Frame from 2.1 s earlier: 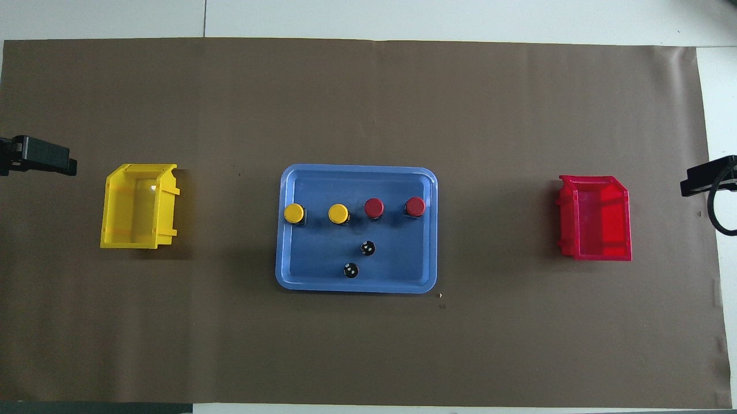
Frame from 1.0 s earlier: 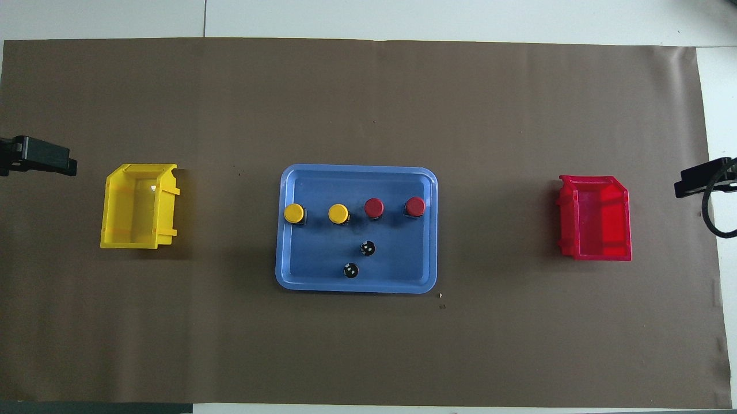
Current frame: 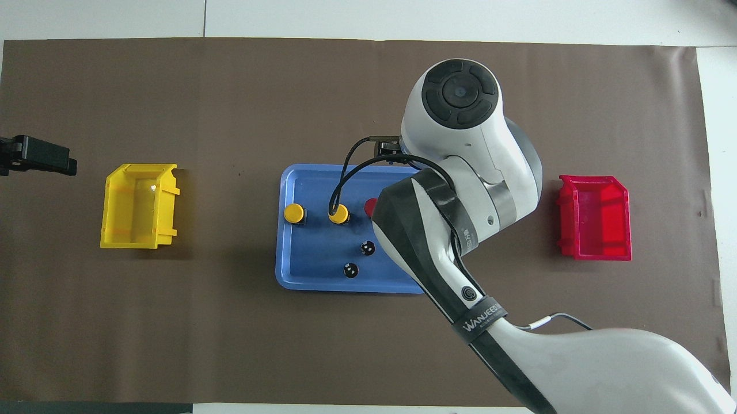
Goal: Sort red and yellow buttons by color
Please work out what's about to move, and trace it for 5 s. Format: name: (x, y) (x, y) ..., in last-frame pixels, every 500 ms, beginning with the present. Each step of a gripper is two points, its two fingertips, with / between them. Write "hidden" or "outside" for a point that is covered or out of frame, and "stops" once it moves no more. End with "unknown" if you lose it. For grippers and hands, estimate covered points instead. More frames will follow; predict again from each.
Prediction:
red button: hidden (415, 207) hidden hidden hidden (645, 207) (620, 218) hidden hidden hidden (597, 237)
yellow button: (295, 214) (295, 214) (295, 214) (295, 214) (295, 214) (295, 214) (295, 214) (295, 214) (268, 203) (189, 185) (122, 186)
robot's left gripper: (68, 167)/(4, 168) (69, 167)/(5, 167) (76, 167)/(12, 167) (74, 166)/(10, 168) (121, 151)/(61, 155) (284, 190)/(243, 194) (305, 201)/(273, 205) (305, 209)/(278, 212) (297, 200)/(277, 203) (166, 166)/(144, 167) (126, 180)/(105, 180)
robot's right gripper: (442, 162)/(394, 159) (441, 195)/(403, 193) (435, 199)/(401, 198) (428, 202)/(407, 202) (448, 192)/(428, 193) (633, 185)/(610, 188) (638, 208)/(618, 211) (617, 227)/(598, 230) (608, 229)/(589, 233) (616, 227)/(587, 234) (617, 188)/(579, 194)

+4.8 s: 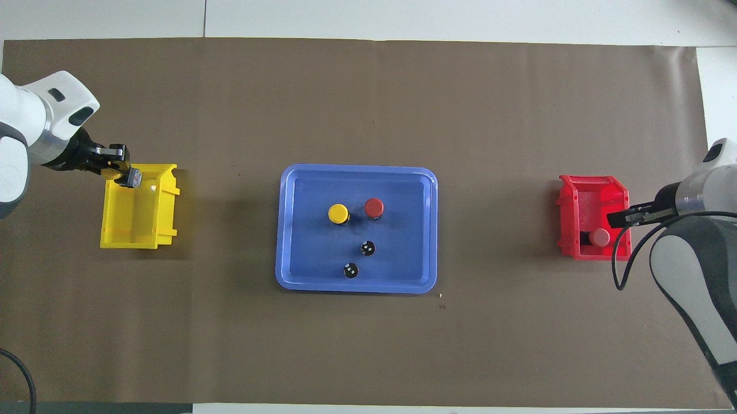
red button: (374, 208) (374, 208) hidden hidden hidden hidden (632, 187) (611, 193) hidden hidden (598, 201)
yellow button: (120, 175) (126, 205) (131, 218) (135, 225) (135, 225) (135, 225) hidden (135, 225) (135, 225) hidden (135, 225)
yellow button: (339, 214) (339, 214) (339, 214) (339, 214) (339, 214) (339, 214) (339, 214) hidden hidden hidden (199, 174)
robot's left gripper: (123, 168)/(101, 168) (131, 202)/(111, 202) (140, 214)/(121, 214) (142, 222)/(122, 223) (141, 214)/(111, 214) (167, 157)/(123, 159) (310, 180)/(264, 185) (362, 214)/(320, 217) (351, 211)/(324, 213) (338, 203)/(319, 205) (179, 159)/(156, 161)
robot's right gripper: (643, 210)/(610, 218) (480, 174)/(440, 175) (391, 184)/(358, 183) (386, 201)/(355, 201) (389, 206)/(359, 206) (404, 191)/(385, 191) (634, 177)/(612, 179) (630, 188)/(609, 191) (611, 202)/(592, 205) (614, 198)/(589, 202) (707, 172)/(651, 180)

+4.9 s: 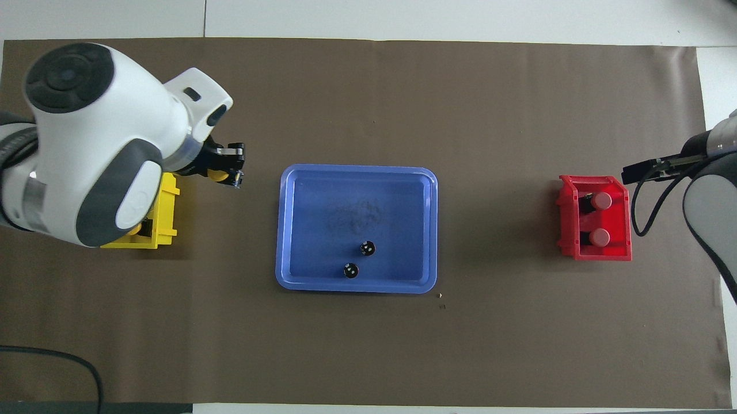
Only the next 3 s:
yellow button: (222, 175) (132, 171) (127, 180) (133, 187) stops
robot's left gripper: (234, 169)/(212, 171) (124, 163)/(102, 164) (127, 173)/(107, 175) (139, 185)/(120, 186) (141, 184)/(117, 187) (141, 169)/(104, 173) (104, 149)/(47, 145)
robot's right gripper: (676, 170)/(625, 178) outside/(701, 200) outside/(700, 198) outside/(694, 197) outside/(694, 191) outside/(680, 199) (720, 191)/(657, 201)

